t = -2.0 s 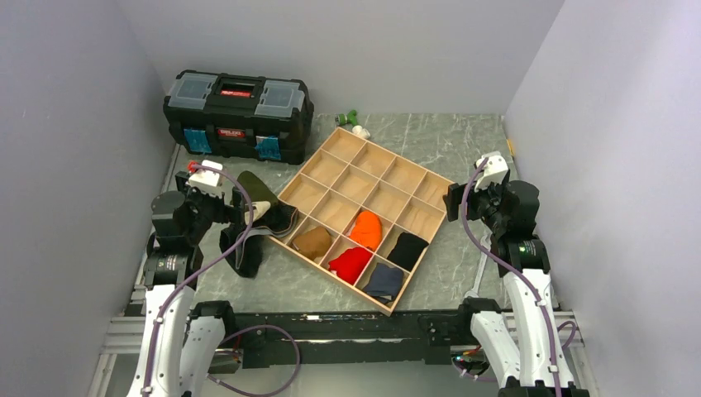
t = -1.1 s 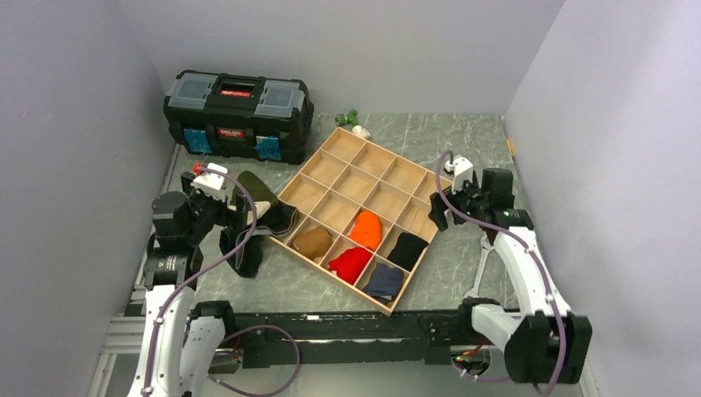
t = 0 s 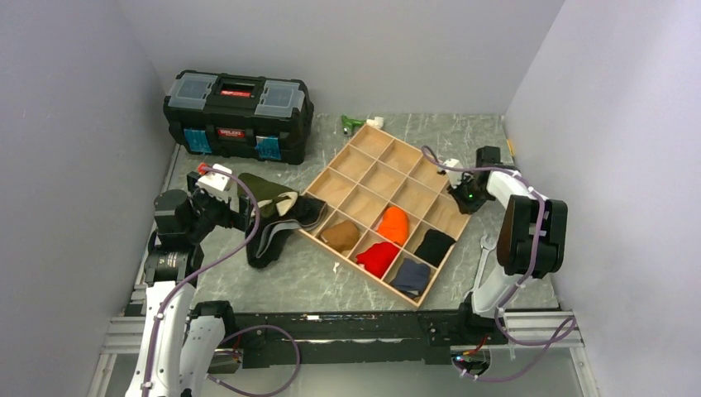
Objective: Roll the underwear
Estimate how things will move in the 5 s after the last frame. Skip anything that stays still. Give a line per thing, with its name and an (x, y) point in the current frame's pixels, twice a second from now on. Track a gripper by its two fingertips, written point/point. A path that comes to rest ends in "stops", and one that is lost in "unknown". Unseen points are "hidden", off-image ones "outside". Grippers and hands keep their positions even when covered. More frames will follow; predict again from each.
wooden compartment tray: (388, 211) (418, 196) (422, 194) (422, 194) (423, 191) (437, 186) (448, 182) (452, 173) (453, 168) stops
black striped underwear: (279, 228) (312, 217) (317, 216) (317, 216) (319, 218) (340, 229) (356, 231) (365, 226) stops
olive underwear with cream waistband: (266, 196) (277, 196) (279, 196) (279, 196) (279, 196) (283, 200) stops
brown rolled underwear: (341, 235) (374, 222) (378, 220) (378, 220) (380, 219) (407, 222) (424, 220) (430, 211) (432, 206) stops
orange rolled underwear: (393, 225) (425, 209) (428, 207) (428, 207) (432, 204) (450, 199) (463, 194) (467, 184) (468, 179) stops
red rolled underwear: (378, 258) (413, 242) (416, 240) (416, 240) (422, 238) (450, 232) (466, 226) (471, 215) (472, 209) stops
navy rolled underwear: (411, 276) (448, 258) (451, 257) (451, 257) (458, 253) (487, 240) hidden hidden (508, 213) (508, 212) hidden
black rolled underwear: (435, 247) (466, 228) (470, 226) hidden (476, 219) (493, 206) (504, 198) (508, 188) (508, 182) stops
silver wrench: (481, 267) (481, 268) (481, 270) (481, 270) (481, 270) hidden hidden hidden hidden (514, 279) (514, 279)
robot's left gripper: (222, 187)/(254, 201) (222, 187)/(254, 201) (223, 186)/(254, 202) (223, 187)/(254, 201) (222, 187)/(254, 201) (222, 187)/(254, 201) (225, 189)/(256, 203) (228, 190)/(258, 204) (233, 193)/(261, 210) (254, 199)/(276, 221) (263, 198)/(277, 215)
robot's right gripper: (463, 211)/(464, 210) (491, 190)/(506, 180) (457, 185)/(478, 167) (399, 249)/(405, 227) (400, 252)/(401, 250) (442, 249)/(442, 248) (459, 242)/(459, 241) (465, 231)/(465, 230) (465, 224)/(469, 202) (434, 210)/(446, 183) (415, 220)/(425, 194)

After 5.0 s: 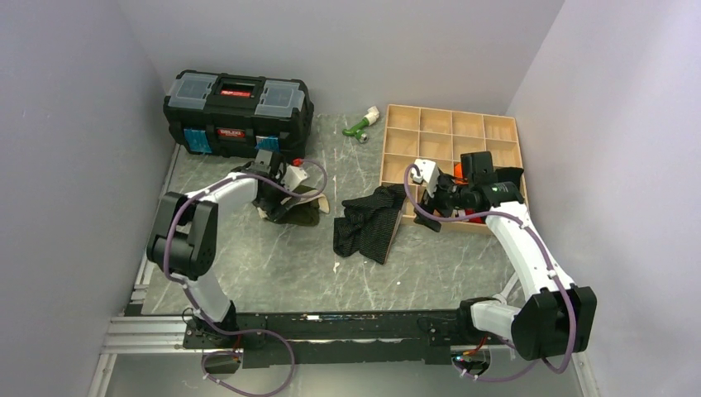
black striped underwear: (369, 224) (369, 224) (369, 225) (369, 225) (367, 222) (358, 216) (356, 217) (356, 217) (354, 218) (341, 220) (328, 223)
olive underwear with cream waistband: (286, 203) (254, 209) (218, 214) (213, 214) stops
robot's left gripper: (263, 197)/(278, 216) (234, 214)/(234, 214) (188, 212)/(205, 220) (185, 193)/(212, 204) (212, 204)/(237, 218) (274, 208)/(286, 235) (322, 214)/(327, 246) (328, 219)/(333, 248) (324, 237)/(324, 240) (318, 219)/(318, 219) (290, 208)/(290, 208)
robot's right gripper: (415, 220)/(425, 193) (401, 228)/(408, 201) (379, 250)/(381, 225) (373, 267)/(372, 251) (370, 255)/(370, 255) (354, 210)/(354, 209) (361, 208)/(362, 208) (363, 209)/(363, 208) (364, 209)/(364, 208) (365, 195)/(365, 195) (368, 202)/(368, 201)

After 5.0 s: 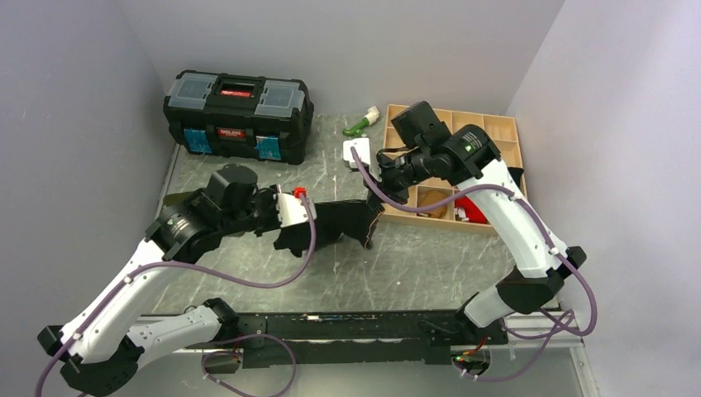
black striped underwear: (328, 224) (308, 182) (302, 172) (318, 212) (329, 238) stops
robot's left gripper: (289, 208)/(289, 208) (273, 185)/(273, 185) (260, 154)/(260, 154) (279, 268)/(279, 282) (281, 251)/(284, 279) (316, 267)/(310, 296) (326, 285)/(319, 304) (321, 289)/(321, 289) (309, 248)/(309, 248) (305, 235)/(305, 235) (308, 232)/(308, 232)
robot's right gripper: (368, 202)/(368, 201) (356, 182)/(356, 181) (350, 152)/(350, 152) (371, 276)/(369, 271) (369, 259)/(368, 246) (380, 263)/(380, 252) (383, 258)/(384, 247) (382, 258)/(382, 247) (370, 276)/(368, 264) (360, 280)/(359, 267) (353, 287)/(352, 273)

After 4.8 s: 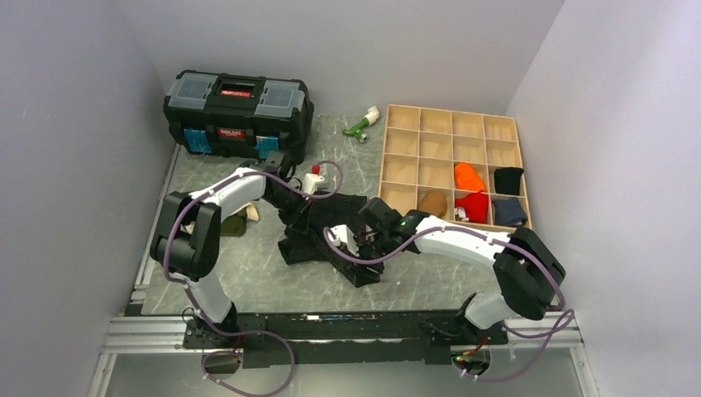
black striped underwear: (328, 235) (328, 235) (328, 235) (321, 227) (317, 213) (307, 234) (312, 267) (314, 273) (314, 271) stops
robot's left gripper: (308, 232)/(308, 232) (308, 233)/(308, 233) (308, 233)/(308, 233) (301, 233)/(301, 233) (289, 215)/(289, 215) (271, 207)/(271, 207) (268, 238)/(268, 238) (278, 206)/(278, 206) (265, 191)/(280, 202) (295, 178)/(307, 189) (331, 190)/(340, 198)
robot's right gripper: (355, 285)/(354, 271) (353, 290)/(353, 279) (352, 284)/(352, 281) (356, 260)/(356, 260) (365, 221)/(365, 220) (366, 204)/(366, 203) (370, 233)/(369, 232) (353, 198)/(353, 197) (354, 198)/(357, 186) (364, 234)/(364, 223) (372, 274)/(371, 264)

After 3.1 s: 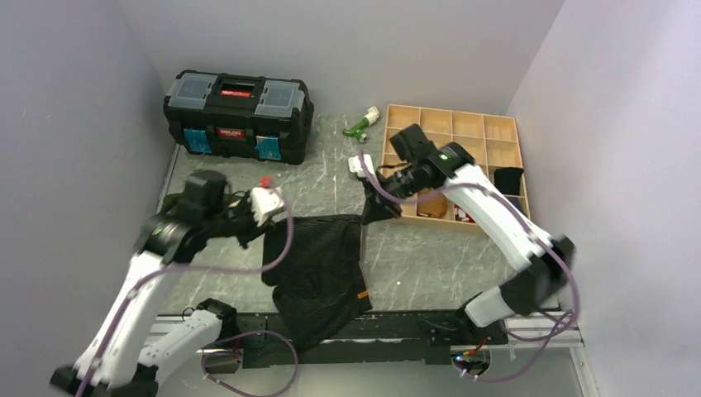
black striped underwear: (314, 275) (314, 273) (314, 270) (314, 267) (313, 265) (313, 262) (313, 259) (313, 257) (313, 254) stops
robot's left gripper: (276, 225)/(276, 225) (274, 205)/(275, 205) (265, 187)/(282, 199) (310, 180)/(320, 190) (331, 189)/(340, 197) (330, 193)/(336, 197) (335, 195)/(337, 196) (332, 188)/(343, 193) (331, 183)/(342, 190) (312, 177)/(323, 185) (323, 186)/(334, 195)
robot's right gripper: (362, 221)/(362, 221) (355, 199)/(356, 193) (355, 200)/(357, 188) (369, 257)/(369, 247) (372, 277)/(370, 267) (370, 284)/(368, 274) (371, 283)/(369, 273) (371, 283)/(370, 272) (373, 284)/(372, 274) (369, 279)/(367, 266) (370, 291)/(367, 280)

